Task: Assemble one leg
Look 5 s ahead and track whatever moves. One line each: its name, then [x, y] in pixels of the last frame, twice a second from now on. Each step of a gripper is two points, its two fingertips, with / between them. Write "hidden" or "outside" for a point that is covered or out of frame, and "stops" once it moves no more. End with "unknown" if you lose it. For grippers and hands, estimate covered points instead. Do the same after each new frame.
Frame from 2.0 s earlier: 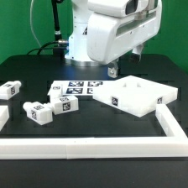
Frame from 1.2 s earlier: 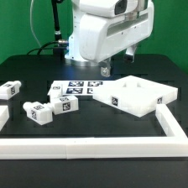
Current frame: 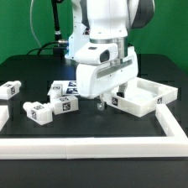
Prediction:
white square tabletop: [135, 95] [135, 95] [133, 89] [129, 80] [125, 70] [122, 75] [119, 84] [118, 95] [121, 104] [125, 114] [127, 120]
gripper: [102, 107]/[117, 98] [109, 108]/[118, 103] [113, 105]/[114, 105] [105, 83]/[106, 83] [95, 74]/[97, 74] [86, 82]/[88, 82] [81, 89]/[83, 89] [78, 100]/[80, 99] [78, 108]/[80, 108] [81, 117]/[83, 117] [87, 125]/[89, 125]

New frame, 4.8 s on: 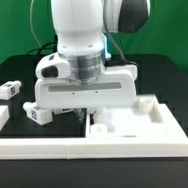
white square tabletop: [127, 119] [127, 122] [127, 124] stops
white table leg: [38, 113] [38, 113] [38, 113] [38, 113] [38, 113] [38, 113] [39, 113] [43, 104] [66, 86] [94, 73] [97, 81]
gripper: [87, 124]/[89, 123] [85, 125]/[90, 125] [71, 116]/[98, 114] [38, 102]/[69, 97] [32, 106]/[62, 100] [23, 120]/[52, 114] [27, 120]/[50, 116] [31, 118]/[44, 115] [58, 88]/[71, 86] [86, 79]/[99, 78] [92, 84]/[103, 83]

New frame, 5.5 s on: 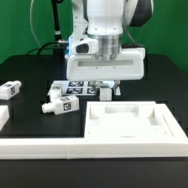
white table leg: [105, 91] [103, 93] [103, 94] [103, 94] [103, 94] [103, 94] [103, 92] [105, 89] [116, 72] [131, 69] [136, 74]
gripper: [100, 95]/[110, 95] [97, 97]/[108, 97] [91, 93]/[116, 91] [97, 94]/[123, 92] [95, 94]/[120, 93] [92, 95]/[116, 94] [91, 96]/[112, 96] [99, 91]/[110, 90] [110, 72]/[123, 71] [123, 65]/[137, 63] [129, 65]/[144, 63]

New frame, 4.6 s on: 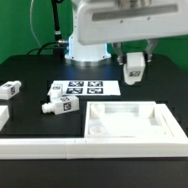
white table leg: [134, 68] [137, 76] [145, 94] [151, 100] [157, 107] [158, 111] [157, 112] stops
gripper: [128, 62]/[143, 61] [129, 66]/[145, 64] [138, 81]/[153, 80] [141, 82]/[156, 81] [154, 94]/[169, 92] [150, 102]/[165, 101] [145, 103]/[171, 101] [143, 102]/[178, 98] [137, 106]/[173, 103] [147, 105]/[163, 104] [150, 104]/[164, 106]

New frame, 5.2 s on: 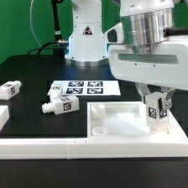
white table leg: [158, 112] [160, 113] [161, 113] [162, 114] [162, 114] [161, 114] [160, 114] stops
gripper: [152, 104]/[163, 107] [154, 102]/[174, 108] [148, 106]/[184, 107] [149, 108]/[185, 105] [156, 107]/[173, 107] [157, 105]/[168, 109] [155, 104]/[171, 112] [139, 105]/[174, 106] [142, 110]/[176, 104] [152, 108]/[173, 106] [155, 105]/[169, 108]

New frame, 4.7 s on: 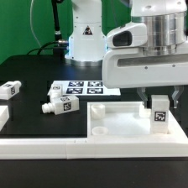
gripper: [152, 108]/[169, 107] [158, 104]/[169, 109] [153, 104]/[172, 111] [142, 107]/[178, 109] [143, 110]/[176, 107] [152, 109]/[168, 108] [157, 105]/[169, 110] [160, 106]/[164, 112] [154, 104]/[169, 116] [145, 107]/[178, 114] [143, 112]/[179, 113]

